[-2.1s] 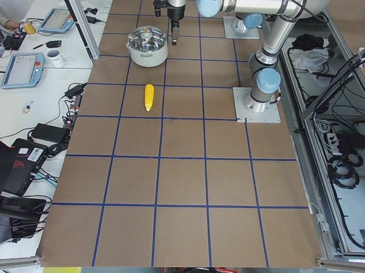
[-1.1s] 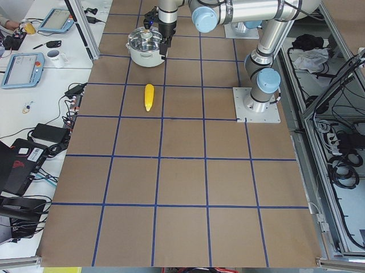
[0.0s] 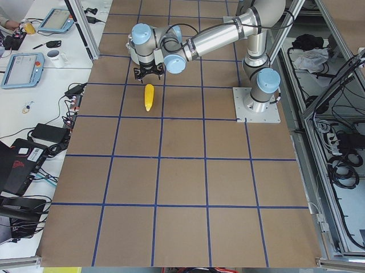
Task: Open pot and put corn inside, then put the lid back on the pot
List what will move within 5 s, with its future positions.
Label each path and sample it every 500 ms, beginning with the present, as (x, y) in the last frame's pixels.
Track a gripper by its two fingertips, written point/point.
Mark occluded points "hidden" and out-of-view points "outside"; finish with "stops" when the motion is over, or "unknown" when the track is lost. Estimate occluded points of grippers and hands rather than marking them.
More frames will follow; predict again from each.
yellow corn cob: (149, 97) (149, 97) (149, 97) (149, 97) (149, 98) (149, 98) (149, 97) (149, 79) (149, 62) (149, 47) (149, 43)
robot's left gripper: (143, 83)/(159, 79) (139, 91)/(155, 90) (140, 94)/(155, 93) (141, 96)/(156, 95) (142, 97)/(156, 96) (143, 98)/(156, 97) (147, 98)/(153, 97) (145, 89)/(152, 88) (144, 71)/(150, 71) (146, 45)/(151, 45) (144, 35)/(149, 35)
robot's right gripper: outside outside outside (149, 13)/(152, 5) (144, 31)/(148, 24) (144, 36)/(146, 29) (144, 37)/(146, 32) (143, 33)/(144, 29) (150, 14)/(151, 10) outside outside

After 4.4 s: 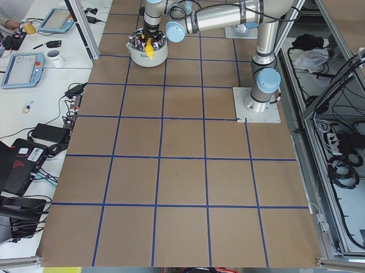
yellow corn cob: (149, 47) (149, 44) (148, 40) (148, 39) (148, 42) (148, 44) stops
robot's left gripper: (145, 48)/(151, 48) (144, 35)/(149, 35) (144, 34)/(149, 35) (146, 38)/(150, 38) (143, 39)/(153, 38) (143, 33)/(156, 30) (147, 34)/(158, 27) (151, 43)/(157, 32) (163, 48)/(165, 35) (165, 51)/(166, 39) (167, 51)/(166, 39)
robot's right gripper: outside outside outside outside outside outside outside (151, 9)/(152, 5) (143, 27)/(145, 23) (143, 33)/(145, 29) (144, 35)/(145, 31)

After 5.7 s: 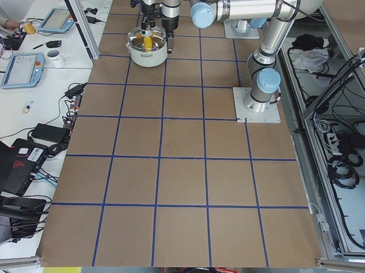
robot's right gripper: (143, 35)/(145, 31) (144, 35)/(146, 31) (144, 35)/(146, 31) (144, 36)/(146, 32) (145, 36)/(146, 32) (144, 30)/(148, 23) (156, 10)/(159, 2) outside outside stops

